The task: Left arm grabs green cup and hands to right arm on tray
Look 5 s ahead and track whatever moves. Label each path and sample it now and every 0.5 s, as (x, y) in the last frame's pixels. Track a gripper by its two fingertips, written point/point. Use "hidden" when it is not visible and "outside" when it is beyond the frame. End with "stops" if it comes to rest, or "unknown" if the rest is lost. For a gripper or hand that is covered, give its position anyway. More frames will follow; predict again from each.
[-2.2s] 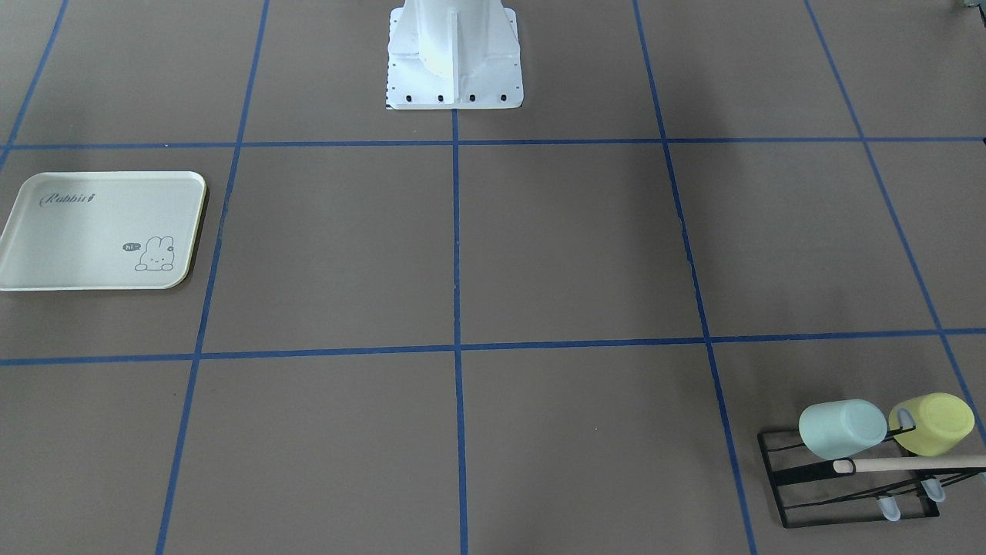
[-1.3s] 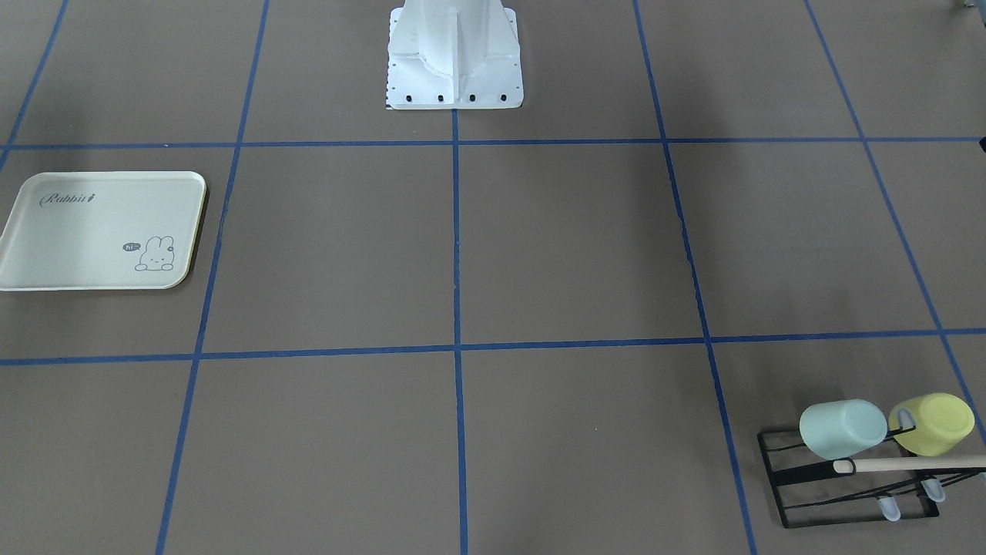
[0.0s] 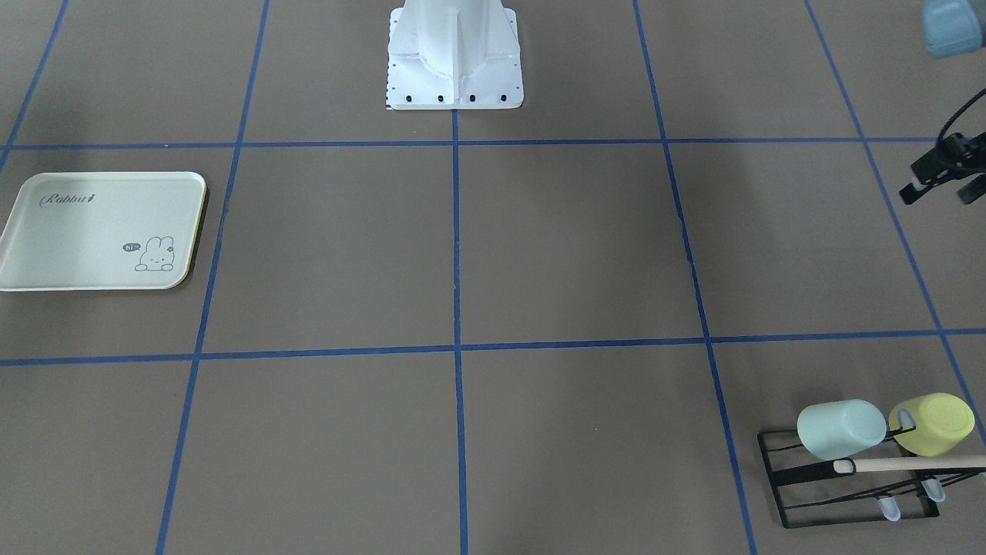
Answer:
mint green cup: (841, 429) (841, 429) (841, 429) (841, 429) (841, 429) (841, 429) (841, 429) (841, 429) (841, 429) (845, 411) (850, 384)
robot's left gripper: (960, 200)/(906, 199) (875, 263)/(815, 265) (861, 319)/(800, 325) (852, 355)/(789, 363) (863, 365)/(802, 375) (877, 383)/(816, 393) (879, 397)/(818, 407) (877, 401)/(816, 412) (881, 407)/(821, 419) (874, 416)/(831, 424) (904, 417)/(860, 426)

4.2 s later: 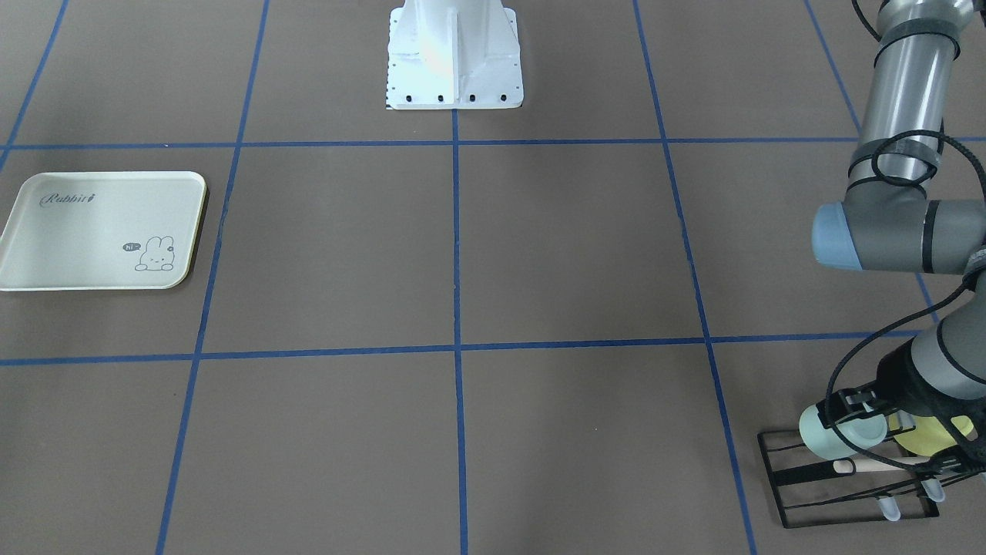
mint green cup: (841, 429) (847, 401) (852, 373) (858, 346) (740, 274) (614, 199) (487, 124) (475, 86) (481, 54) (485, 28) (483, 16)
robot's left gripper: (881, 409)/(825, 420) (880, 419)/(838, 428) (911, 401)/(867, 410) (899, 325)/(853, 331) (761, 239)/(721, 241) (594, 170)/(557, 163) (513, 110)/(481, 95) (488, 73)/(478, 52) (504, 33)/(510, 17) (502, 18)/(509, 7) (500, 9)/outside
robot's right gripper: outside outside outside outside (54, 239)/outside (207, 227)/(160, 239) (290, 165)/(254, 187) (324, 105)/(299, 136) (382, 41)/(371, 80) (410, 17)/(401, 60) (420, 10)/(412, 55)

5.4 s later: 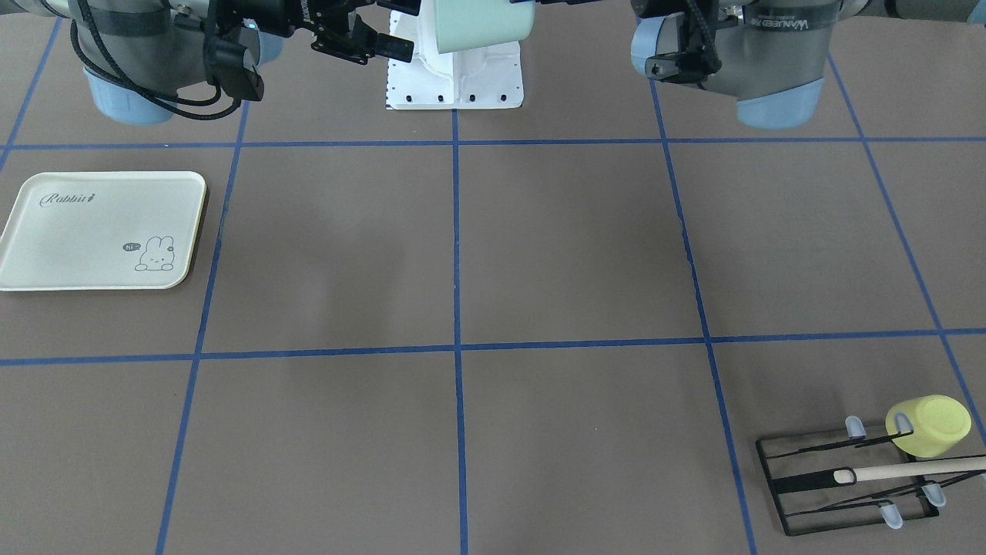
mint green cup: (481, 5) (473, 3) (466, 1) (448, 1) (420, 3) (391, 5) (308, 55) (202, 125) (113, 183) (99, 188) (84, 194)
robot's left gripper: outside outside outside outside outside outside (567, 76)/(575, 57) (650, 165)/(632, 157) (769, 208)/(734, 212) (879, 218)/(828, 218) (944, 216)/(882, 217)
robot's right gripper: (422, 10)/(414, 55) (431, 2)/(423, 48) outside/(439, 27) outside/(445, 8) outside outside (313, 80)/(313, 81) (195, 159)/(194, 160) (98, 184)/(97, 185) (54, 195)/(52, 195) (33, 198)/(31, 199)

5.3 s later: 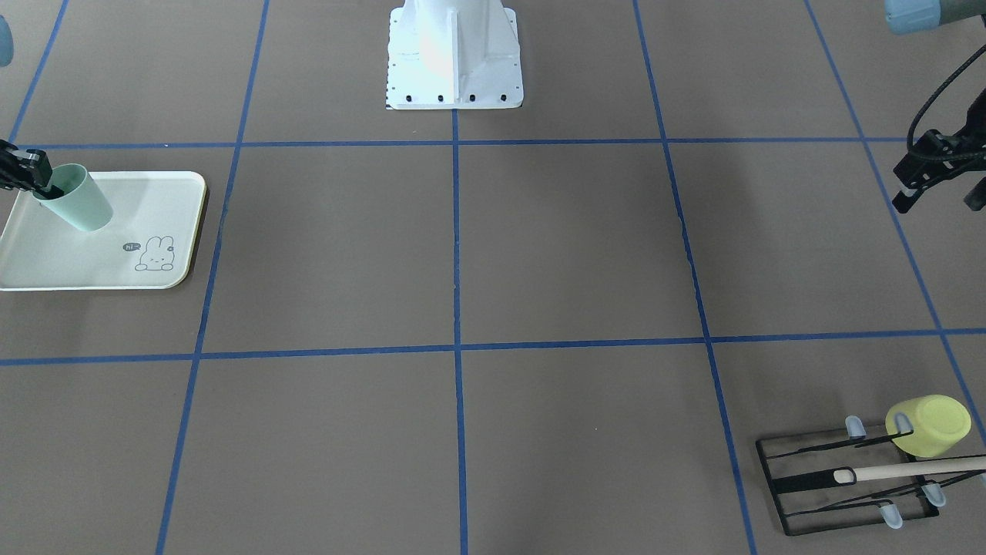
robot's left gripper: (968, 208)/(901, 209) (972, 203)/(905, 205) (971, 202)/(905, 204) (970, 201)/(904, 204) (969, 202)/(904, 205) (970, 203)/(904, 205) outside/(958, 180) outside outside outside outside
robot's right gripper: (58, 197)/(56, 197) (74, 191)/(72, 191) (63, 200)/(61, 200) (67, 206)/(64, 206) (75, 206)/(45, 205) (24, 199)/outside outside outside outside outside outside

